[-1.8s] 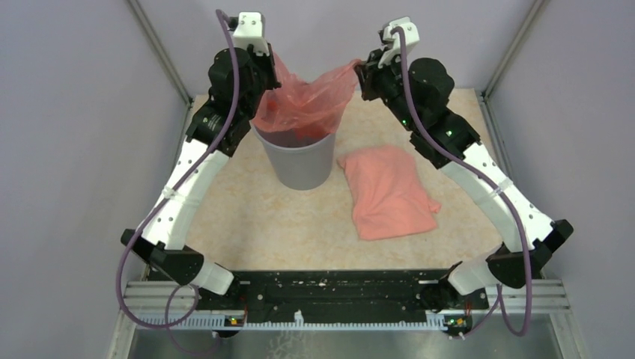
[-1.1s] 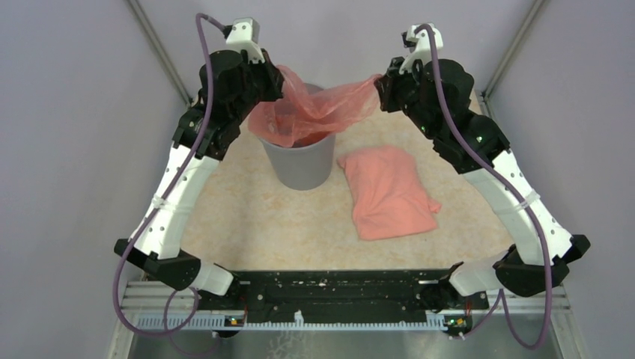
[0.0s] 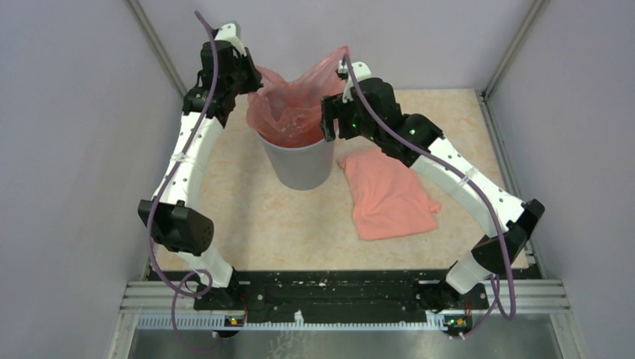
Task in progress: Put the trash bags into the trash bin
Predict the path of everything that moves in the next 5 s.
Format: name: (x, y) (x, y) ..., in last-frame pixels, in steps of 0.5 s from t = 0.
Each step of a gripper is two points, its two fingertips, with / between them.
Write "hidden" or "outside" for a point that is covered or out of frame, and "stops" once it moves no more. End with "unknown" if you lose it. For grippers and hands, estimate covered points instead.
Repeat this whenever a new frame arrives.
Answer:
gray trash bin: (298, 136) (298, 136) (298, 136) (298, 136) (298, 136) (298, 136) (298, 136) (298, 136) (303, 136) (310, 134) (311, 134)
robot's left gripper: (260, 76)/(260, 76) (262, 83)/(262, 83) (263, 90)/(263, 90) (260, 87)/(260, 87) (259, 88)/(259, 88) (244, 101)/(244, 101) (240, 112)/(240, 112) (248, 111)/(248, 111) (257, 105)/(257, 105) (265, 108)/(265, 108) (265, 107)/(265, 107)
robot's right gripper: (321, 124)/(345, 116) (323, 126)/(347, 118) (315, 128)/(335, 119) (277, 134)/(291, 117) (278, 137)/(278, 136) (273, 165)/(273, 165) (271, 164)/(271, 164) (273, 172)/(279, 164) (280, 133)/(303, 116) (322, 110)/(348, 98) (347, 113)/(364, 109)

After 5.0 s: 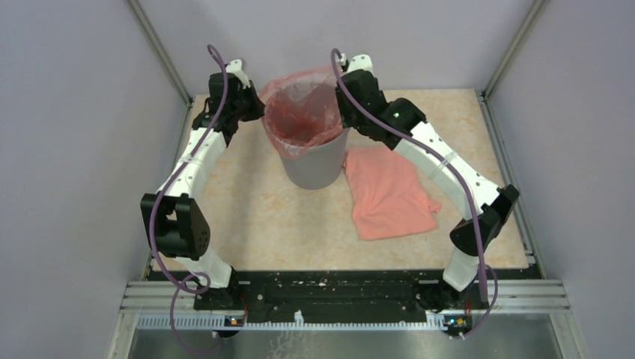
robot's left gripper: (265, 107)/(265, 107) (266, 108)/(266, 108) (269, 108)/(269, 108) (270, 105)/(270, 105) (274, 100)/(274, 100) (274, 97)/(274, 97) (275, 99)/(275, 99) (277, 96)/(277, 96) (272, 97)/(272, 97) (270, 99)/(270, 99) (265, 99)/(265, 99)
robot's right gripper: (349, 113)/(364, 109) (363, 136)/(363, 136) (361, 136)/(364, 136) (349, 132)/(376, 122) (327, 114)/(347, 97) (335, 102)/(335, 101) (350, 68)/(350, 68) (351, 71)/(351, 71) (351, 74)/(351, 74) (351, 77)/(352, 77) (350, 85)/(351, 85)

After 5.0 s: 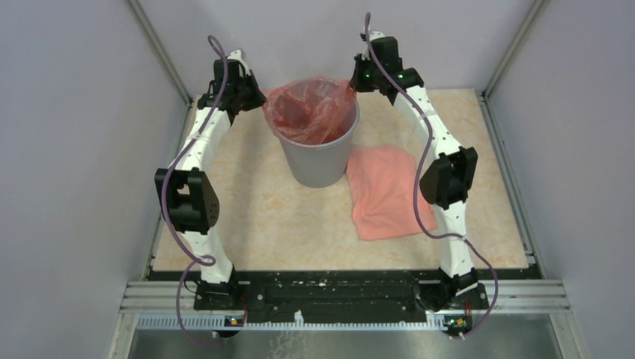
translucent red trash bag: (311, 110) (312, 112) (311, 114) (311, 114) (311, 114) (311, 114) (313, 113) (315, 115) (315, 121) (315, 128) (314, 133)
robot's left gripper: (265, 100)/(265, 100) (271, 115)/(271, 115) (273, 122)/(273, 122) (275, 126)/(275, 126) (276, 128)/(276, 128) (276, 130)/(276, 130) (277, 131)/(277, 131) (277, 133)/(277, 133) (277, 138)/(277, 138) (274, 143)/(274, 143) (273, 149)/(273, 149)
robot's right gripper: (350, 85)/(350, 85) (354, 87)/(357, 87) (358, 88)/(370, 88) (339, 110)/(353, 108) (338, 117)/(348, 115) (351, 115)/(351, 115) (366, 119)/(366, 119) (365, 134)/(365, 134) (359, 141)/(360, 141) (359, 148)/(359, 148) (353, 156)/(353, 156)

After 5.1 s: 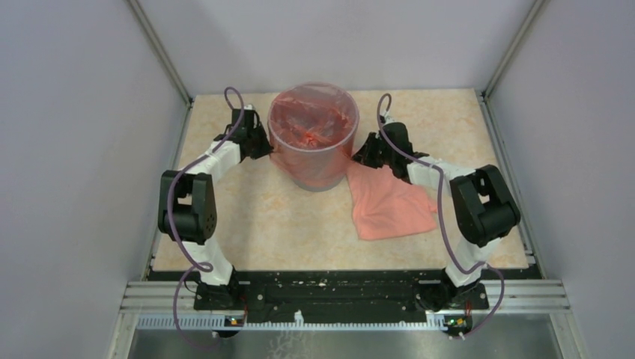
translucent red trash bag: (314, 134) (309, 138) (303, 142) (306, 140) (306, 141) (308, 142) (310, 144) (309, 144) (309, 142) stops
robot's left gripper: (272, 151)/(272, 151) (263, 157)/(263, 157) (259, 166)/(259, 166) (261, 165)/(261, 165) (262, 165)/(262, 165) (272, 161)/(272, 161) (277, 167)/(277, 167) (271, 166)/(276, 164) (268, 162)/(275, 159) (262, 160)/(274, 156) (257, 157)/(271, 151)
robot's right gripper: (353, 158)/(353, 158) (345, 169)/(345, 169) (336, 179)/(336, 179) (352, 177)/(352, 177) (355, 154)/(377, 157) (332, 96)/(361, 90) (295, 140)/(317, 126) (297, 147)/(317, 132) (301, 156)/(319, 141) stops

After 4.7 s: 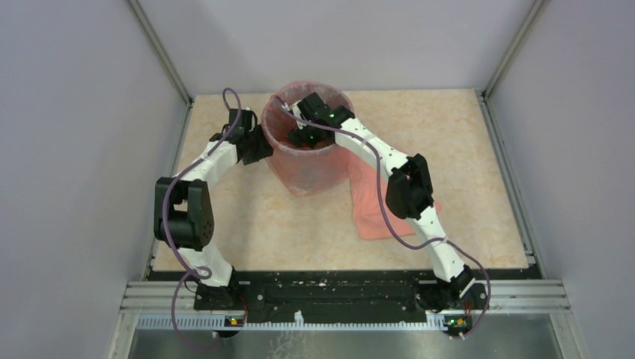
gray trash bin: (309, 134) (309, 134) (311, 135) (312, 135) (311, 137) (306, 145) stops
robot's right gripper: (303, 159)/(321, 145) (303, 160)/(320, 145) (304, 167)/(320, 153) (305, 169)/(321, 155) (305, 177)/(320, 162) (307, 195)/(320, 179) (303, 185)/(317, 168) (304, 185)/(319, 168) (303, 178)/(319, 162) (299, 176)/(316, 160) (297, 171)/(315, 155)

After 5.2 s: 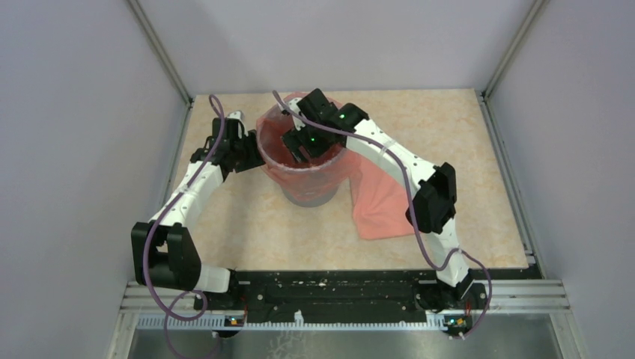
robot's left gripper: (254, 164)/(267, 160) (254, 164)/(267, 160) (249, 159)/(264, 154) (243, 157)/(251, 154) (253, 159)/(258, 157) (266, 161)/(269, 160) (267, 163)/(270, 162) (260, 161)/(267, 158) (243, 160)/(259, 154) (223, 144)/(250, 135) (223, 126)/(251, 119)
robot's right gripper: (297, 165)/(315, 150) (291, 144)/(311, 130) (310, 121)/(334, 107) (374, 126)/(394, 125) (364, 139)/(374, 139) (348, 148)/(355, 149) (343, 153)/(349, 154) (348, 152)/(355, 153) (354, 148)/(369, 150) (363, 136)/(389, 138) (377, 136)/(404, 137)

